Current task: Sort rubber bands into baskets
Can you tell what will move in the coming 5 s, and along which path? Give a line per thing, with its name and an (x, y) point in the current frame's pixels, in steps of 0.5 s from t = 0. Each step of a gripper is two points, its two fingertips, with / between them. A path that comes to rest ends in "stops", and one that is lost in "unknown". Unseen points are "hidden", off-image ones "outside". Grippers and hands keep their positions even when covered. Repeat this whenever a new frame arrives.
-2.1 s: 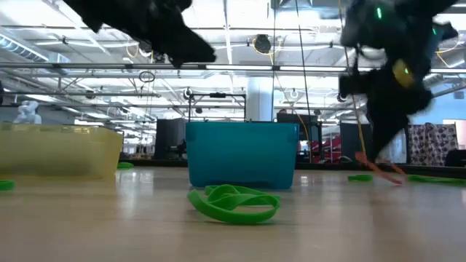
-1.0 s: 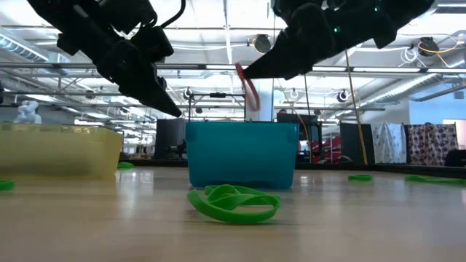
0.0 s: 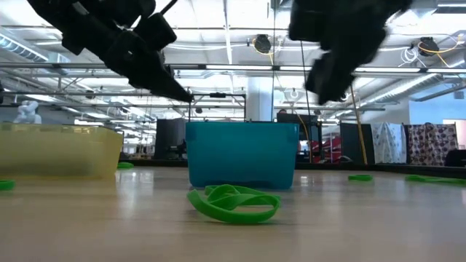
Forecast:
red rubber band: hidden hidden hidden hidden hidden (336, 68) (264, 69) (256, 89) hidden hidden hidden
robot's left gripper: (192, 101)/(188, 99) (198, 90)/(194, 88) (197, 89)/(192, 86) (197, 88)/(192, 85) (195, 92)/(189, 88) (193, 95)/(187, 92) (191, 98)/(184, 95) (188, 102)/(181, 99) (187, 102)/(181, 99) (202, 73)/(196, 68) (245, 41)/(238, 33)
robot's right gripper: (325, 90)/(317, 104) outside outside outside outside (315, 24)/(315, 24) (255, 42)/(255, 42) (247, 76)/(244, 75) (254, 84)/(250, 85) (285, 83)/(276, 88) (386, 112)/(367, 119)

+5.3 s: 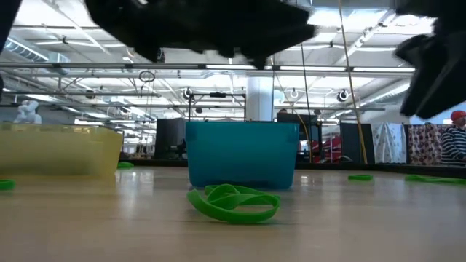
robot's left gripper: (315, 29)/(309, 17) outside outside outside outside outside outside outside (334, 53)/(330, 46) (338, 57)/(337, 51) (253, 28)/(245, 20)
robot's right gripper: (419, 118)/(403, 116) (415, 86)/(414, 86) (413, 93)/(412, 91) (410, 96)/(411, 94) (399, 99)/(402, 98) (389, 102)/(392, 100) (423, 120)/(422, 119) outside outside outside outside

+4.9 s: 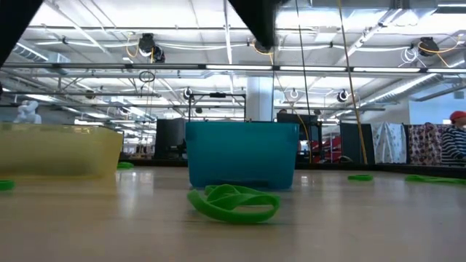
green rubber band: hidden (462, 112) (343, 115) (372, 166) (384, 187) stops
robot's left gripper: (272, 48)/(264, 41) outside (196, 24)/(197, 23) (181, 60)/(180, 61) (194, 64)/(195, 65) (184, 85)/(185, 85) (183, 85)/(184, 85) (178, 93)/(180, 92) (174, 98)/(176, 97) stops
robot's right gripper: outside outside (337, 82)/(337, 82) (428, 132)/(428, 132) outside (333, 85)/(333, 85) (258, 92)/(258, 92) (252, 116)/(252, 115) (254, 125)/(256, 124) (252, 109)/(256, 109) (253, 108)/(258, 109)

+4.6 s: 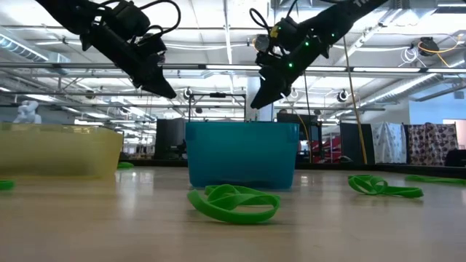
green rubber band: (124, 166) (124, 166) (124, 166) (124, 166) (124, 166) (124, 166) (123, 166) (125, 163) (156, 143) (210, 122) hidden
teal plastic basket: (242, 155) (242, 155) (242, 155) (242, 155) (242, 155) (244, 154) (253, 154) (261, 156) stops
robot's left gripper: (174, 98)/(176, 97) (167, 106)/(169, 104) (134, 132)/(137, 135) (134, 156)/(138, 158) (135, 156)/(140, 157) (134, 157)/(139, 158) (122, 167)/(127, 168) (127, 167)/(127, 167) (162, 139)/(162, 139) (218, 104)/(218, 104) (240, 129)/(240, 129)
robot's right gripper: (251, 107)/(256, 107) (253, 107)/(259, 109) (253, 107)/(253, 110) (252, 100)/(249, 102) (256, 102)/(254, 105) (275, 120)/(269, 121) (291, 140)/(283, 136) (285, 92)/(279, 88) (334, 130)/(330, 128) (328, 131)/(323, 133) (316, 150)/(313, 149)

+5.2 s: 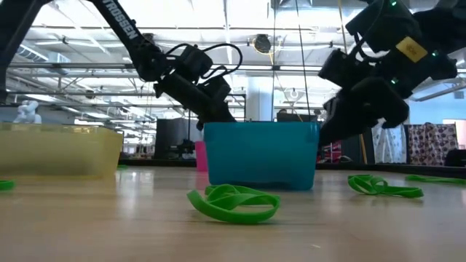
teal plastic basket: (261, 156) (251, 156) stops
yellow plastic basket: (59, 151) (59, 151) (59, 151) (59, 151) (59, 151) (57, 151) (57, 151) (49, 143) (47, 144) (47, 148) (47, 150)
robot's left gripper: (241, 131)/(241, 130) (235, 128)/(238, 126) (216, 77)/(217, 72) (128, 46)/(111, 27) (28, 129)/(9, 116) outside outside outside outside outside (123, 81)/(123, 81)
robot's right gripper: (309, 148)/(309, 148) (296, 139)/(296, 139) (298, 139)/(298, 139) (300, 140)/(300, 140) (294, 126)/(294, 126) (292, 118)/(292, 118) stops

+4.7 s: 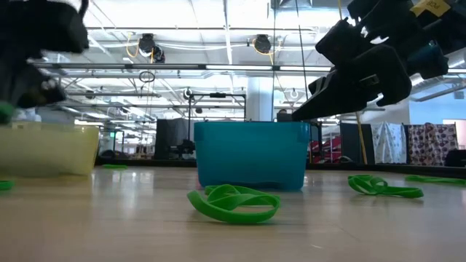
robot's left gripper: outside (174, 63)/(174, 63) (206, 92)/(206, 92) (232, 137)/(233, 137) (236, 133)/(240, 131) (197, 95)/(198, 91) (8, 109)/outside outside outside (17, 111)/(13, 111) outside
robot's right gripper: (292, 118)/(292, 118) (292, 118)/(292, 118) (291, 121)/(291, 121) (317, 125)/(317, 125) (324, 133)/(324, 133) (326, 135)/(326, 135) (324, 133)/(324, 133) (322, 131)/(322, 131) stops

